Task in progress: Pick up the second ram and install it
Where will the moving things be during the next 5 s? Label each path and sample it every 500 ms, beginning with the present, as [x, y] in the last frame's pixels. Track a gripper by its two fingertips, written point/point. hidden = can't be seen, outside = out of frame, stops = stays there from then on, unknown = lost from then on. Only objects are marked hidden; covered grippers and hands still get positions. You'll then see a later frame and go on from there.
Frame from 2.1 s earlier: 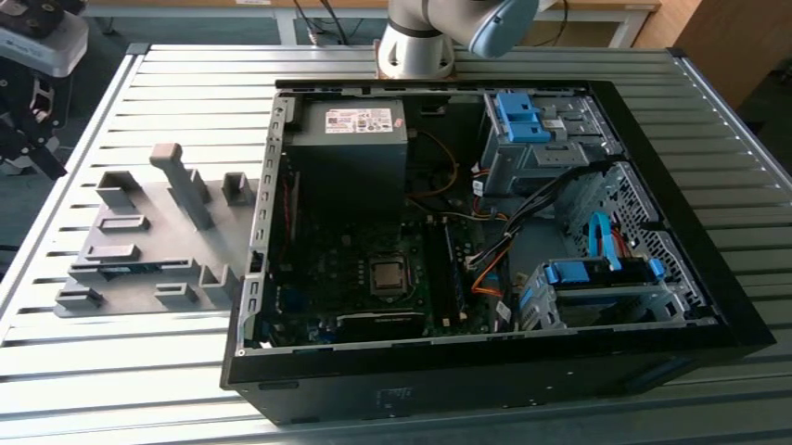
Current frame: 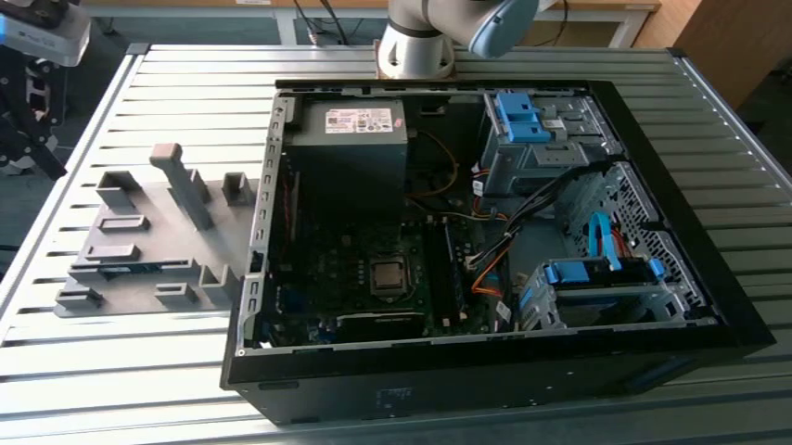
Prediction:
gripper: [59, 177]/[58, 177] [59, 177]/[58, 177] [59, 178]/[59, 178] [59, 178]/[59, 179] [59, 179]/[58, 179] [58, 179]/[57, 180] [57, 180]/[57, 180] [59, 178]/[55, 182] [62, 175]/[53, 186] [61, 178]/[52, 189] [58, 182]/[50, 193]

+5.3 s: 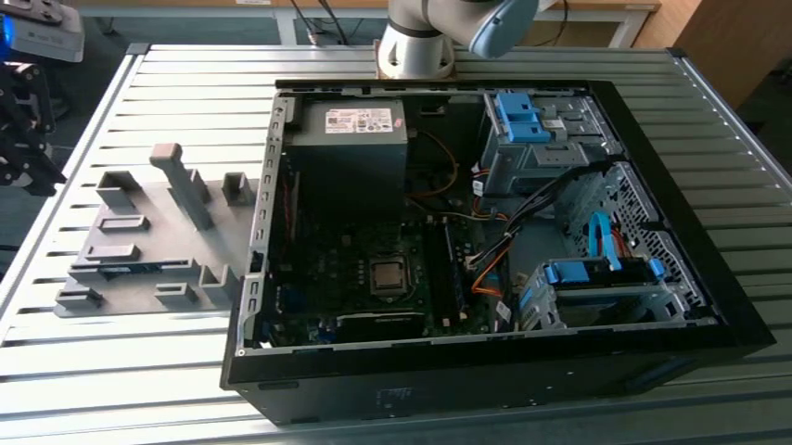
gripper: [59, 185]/[51, 196] [60, 187]/[53, 198] [64, 190]/[57, 201] [69, 191]/[62, 202] [75, 197]/[68, 208] [79, 201]/[72, 212] [81, 204]/[75, 215] [84, 208]/[78, 219] [87, 211]/[81, 222] [90, 215]/[84, 225] [94, 220]/[88, 231]

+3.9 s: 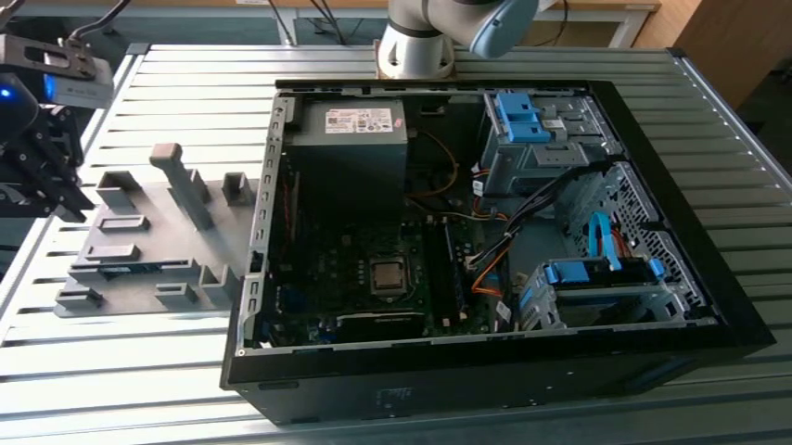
gripper: [87, 210]/[81, 221] [89, 214]/[83, 224] [93, 219]/[87, 230] [96, 224]/[90, 234] [96, 224]/[90, 234] [98, 226]/[93, 237] [100, 228]/[95, 239] [103, 231]/[98, 241] [106, 234]/[100, 244] [109, 236]/[104, 247] [112, 239]/[107, 249]

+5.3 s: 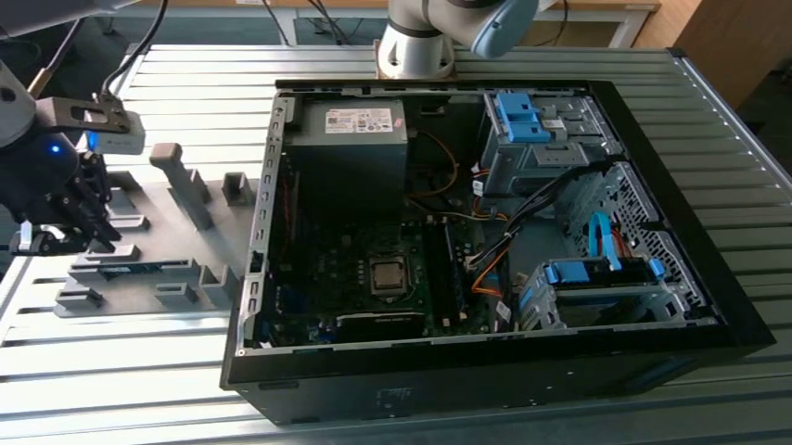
gripper: [113, 240]/[109, 251] [116, 243]/[111, 253] [118, 246]/[114, 257] [120, 249]/[115, 259] [122, 251]/[117, 262] [123, 253]/[119, 263] [125, 256]/[121, 266] [126, 258]/[122, 268] stops

